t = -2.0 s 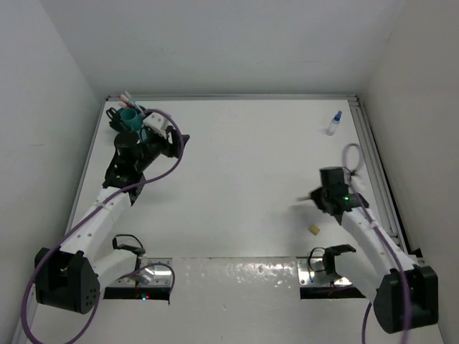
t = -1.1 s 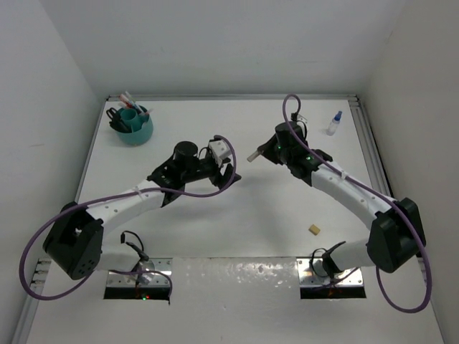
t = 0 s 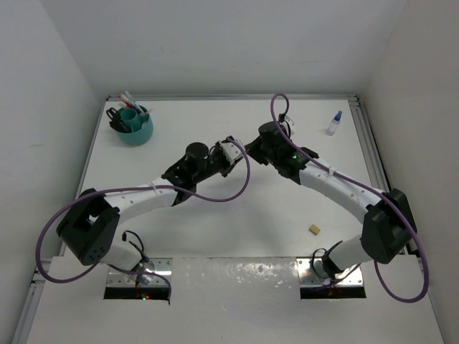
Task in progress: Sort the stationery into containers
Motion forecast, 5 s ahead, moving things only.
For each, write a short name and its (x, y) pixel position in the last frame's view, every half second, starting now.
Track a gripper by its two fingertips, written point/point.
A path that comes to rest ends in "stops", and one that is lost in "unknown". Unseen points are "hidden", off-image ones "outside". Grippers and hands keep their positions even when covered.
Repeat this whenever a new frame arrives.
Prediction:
white rectangular eraser: (242, 151) (241, 152) hidden hidden hidden hidden (106, 97) (116, 101) (113, 110) (112, 118) (113, 119)
black-handled scissors: (118, 120) (118, 120) (118, 120) (118, 120) (118, 120) (118, 120) (118, 120) (118, 120) (120, 123) (124, 125) (128, 125)
robot's left gripper: (240, 152)/(242, 155) (239, 151)/(240, 153) (212, 140)/(214, 141) (118, 99)/(119, 99) (102, 109)/(104, 109) (100, 99)/(102, 99) (102, 95)/(104, 95) (111, 99)/(112, 99) (108, 109)/(109, 108) (109, 115)/(110, 115) (112, 115)/(113, 115)
robot's right gripper: (247, 148)/(247, 148) (240, 144)/(249, 151) (260, 139)/(270, 148) (266, 145)/(277, 153) (265, 153)/(276, 160) (265, 161)/(277, 168) (263, 165)/(276, 171) (262, 167)/(274, 173) (262, 166)/(275, 172) (264, 164)/(277, 170) (266, 165)/(278, 171)

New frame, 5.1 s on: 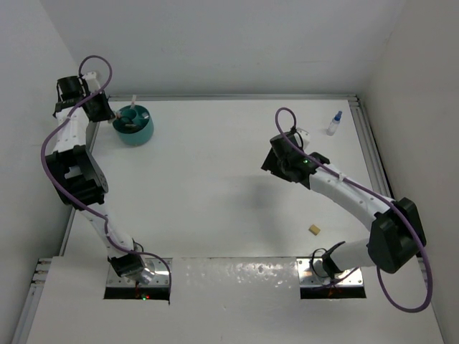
white rectangular eraser: (113, 119) (113, 128) (113, 129) (110, 129) (75, 128) (68, 143) (81, 144) (105, 135) (112, 128) (114, 128) (117, 128)
robot's left gripper: (112, 115)/(113, 115) (114, 128)/(116, 127) (114, 128)/(115, 127) (113, 128)/(115, 128) (75, 122)/(77, 121) (67, 143)/(69, 143) (70, 144)/(72, 143) (109, 128)/(111, 128) (113, 128)/(115, 128) (114, 126)/(115, 126) (118, 122)/(119, 122)
robot's right gripper: (266, 165)/(279, 171) (271, 165)/(284, 171) (273, 166)/(286, 172) (275, 167)/(288, 173) (280, 172)/(293, 178) (282, 183)/(295, 188) (283, 182)/(297, 187) (281, 181)/(296, 186) (273, 180)/(287, 185) stops

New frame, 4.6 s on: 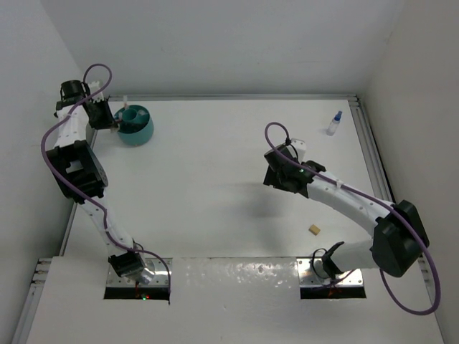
small tan eraser: (314, 229) (314, 229) (314, 229) (314, 229) (314, 229) (314, 229) (314, 228) (312, 222) (313, 217) (313, 212) (311, 205)
robot's left gripper: (115, 126)/(116, 126) (119, 123)/(121, 122) (121, 125)/(122, 124) (120, 126)/(124, 125) (115, 112)/(121, 110) (112, 103)/(118, 101) (116, 105)/(121, 102) (116, 103)/(121, 101) (114, 103)/(119, 101) (110, 103)/(115, 101) (109, 103)/(114, 101)
robot's right gripper: (271, 179)/(285, 183) (271, 180)/(285, 184) (271, 180)/(285, 184) (270, 179)/(285, 183) (285, 179)/(299, 183) (320, 213)/(327, 231) (311, 215)/(310, 231) (313, 220)/(312, 226) (317, 215)/(315, 222) (313, 207)/(316, 216) (313, 213)/(314, 215)

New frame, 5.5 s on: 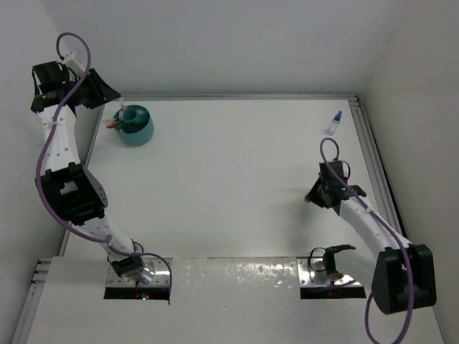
small tan eraser: (308, 199) (254, 161) hidden hidden hidden hidden hidden (118, 124) (114, 124) (118, 127) hidden
robot's left gripper: (115, 97)/(120, 95) (179, 110)/(186, 113) (212, 142)/(218, 147) (216, 145)/(223, 151) (223, 153)/(224, 154) (222, 152)/(223, 153) (178, 133)/(179, 134) (112, 116)/(113, 116) (110, 124)/(111, 124) (116, 123)/(117, 123) (121, 123)/(122, 123)
robot's right gripper: (309, 197)/(310, 198) (251, 154)/(253, 153) (223, 156)/(224, 155) (222, 153)/(223, 151) (224, 156)/(225, 155) (221, 158)/(228, 151) (224, 158)/(241, 145) (232, 164)/(251, 151) (234, 163)/(252, 151) stops

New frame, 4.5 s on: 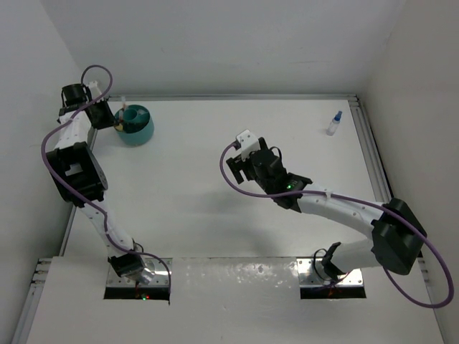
clear bottle with blue cap: (334, 123) (334, 123) hidden hidden hidden hidden hidden hidden hidden hidden (223, 166)
robot's left gripper: (117, 123)/(117, 123) (121, 124)/(123, 123) (120, 125)/(127, 123) (115, 113)/(126, 109) (106, 100)/(118, 97) (100, 99)/(114, 97) (98, 96)/(112, 94) (96, 96)/(110, 94) (95, 94)/(110, 92) (117, 86)/(131, 92) (201, 135)/(206, 148)
robot's right gripper: (235, 164)/(253, 152) (236, 162)/(254, 151) (277, 141)/(294, 142) (325, 136)/(344, 144) (328, 131)/(346, 135) (331, 121)/(342, 124) (332, 126)/(340, 128) (334, 127)/(340, 129) (324, 129)/(331, 128) (267, 131)/(272, 127) (219, 170)/(221, 163)

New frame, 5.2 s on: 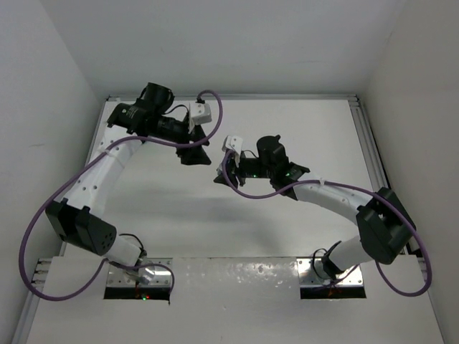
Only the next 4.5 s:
clear bottle with blue cap: (223, 166) (224, 166) (224, 166) (226, 165) (225, 164) (225, 166) (229, 178) (242, 186) stops
robot's left gripper: (209, 145)/(210, 161) (219, 156)/(219, 172) (223, 161)/(223, 174) (224, 167)/(224, 172) (222, 164)/(222, 168) (220, 160)/(221, 165) (212, 155)/(212, 155) (198, 148)/(198, 149) (194, 144)/(194, 144) (191, 134)/(191, 134)
robot's right gripper: (215, 177)/(217, 170) (212, 180)/(214, 173) (214, 182)/(216, 175) (215, 181)/(217, 174) (214, 178)/(217, 171) (214, 178)/(219, 165) (214, 176)/(226, 153) (237, 150)/(248, 146) (234, 160)/(246, 177) (237, 177)/(244, 193)

